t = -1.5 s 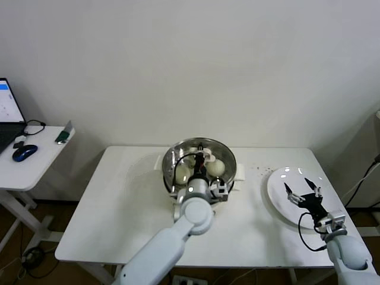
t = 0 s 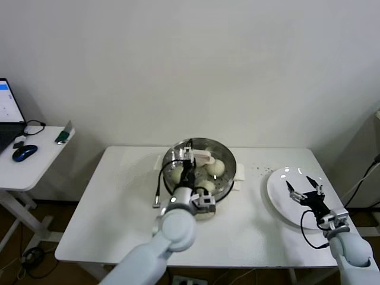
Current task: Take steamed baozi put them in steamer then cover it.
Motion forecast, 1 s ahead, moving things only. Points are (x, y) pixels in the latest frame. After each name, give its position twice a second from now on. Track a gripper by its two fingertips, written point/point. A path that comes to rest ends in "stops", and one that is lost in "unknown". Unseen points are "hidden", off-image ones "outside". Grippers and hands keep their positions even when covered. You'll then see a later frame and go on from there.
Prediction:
robot's left gripper: (192, 140)/(195, 157) (148, 144)/(161, 161) (107, 171)/(131, 179)

